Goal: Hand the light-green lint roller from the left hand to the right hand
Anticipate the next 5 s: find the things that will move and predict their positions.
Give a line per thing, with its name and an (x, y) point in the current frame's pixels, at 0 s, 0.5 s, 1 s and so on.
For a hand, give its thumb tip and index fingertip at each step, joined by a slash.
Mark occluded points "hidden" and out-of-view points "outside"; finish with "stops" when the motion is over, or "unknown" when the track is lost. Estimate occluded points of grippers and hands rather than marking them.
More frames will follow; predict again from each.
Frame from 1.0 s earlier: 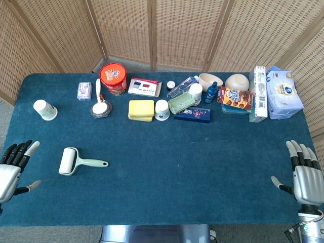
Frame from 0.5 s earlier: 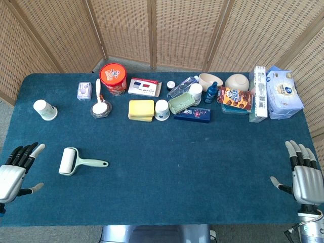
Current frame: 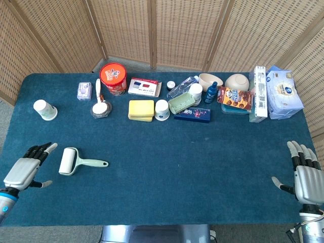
light-green lint roller: (78, 162) (78, 162) (78, 162) (82, 160) (104, 157) (137, 157) (154, 162) (162, 163) (167, 164) (165, 162) (169, 164)
left robot hand: (52, 182)/(57, 144) (62, 176)/(68, 141) (66, 177)/(72, 142) (70, 175)/(77, 141) (92, 172)/(100, 136) (125, 171)/(136, 135) (141, 177)/(152, 140) (150, 179)/(160, 141) (154, 179)/(163, 142) (153, 179)/(161, 141) (157, 181)/(164, 144)
right robot hand: (272, 177)/(289, 142) (274, 177)/(291, 142) (275, 177)/(292, 141) (273, 178)/(289, 142) (253, 184)/(260, 147) (225, 188)/(224, 150) (214, 186)/(212, 148) (207, 185)/(207, 148) (202, 183)/(203, 146) (205, 180)/(206, 143) (196, 179)/(196, 141)

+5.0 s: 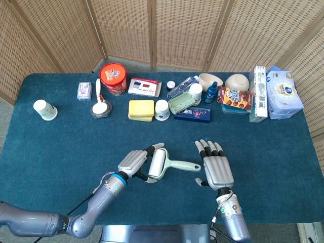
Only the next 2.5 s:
light-green lint roller: (169, 164) (172, 164) (172, 164) (174, 165) (180, 164) (188, 160)
left robot hand: (157, 181)/(164, 144) (160, 181)/(167, 144) (160, 181)/(167, 145) (159, 181)/(166, 145) (154, 180)/(162, 142) (114, 164)/(119, 125)
right robot hand: (196, 179)/(196, 141) (192, 175)/(187, 147) (196, 172)/(191, 159) (198, 173)/(194, 161) (203, 172)/(199, 160) (212, 168)/(209, 156)

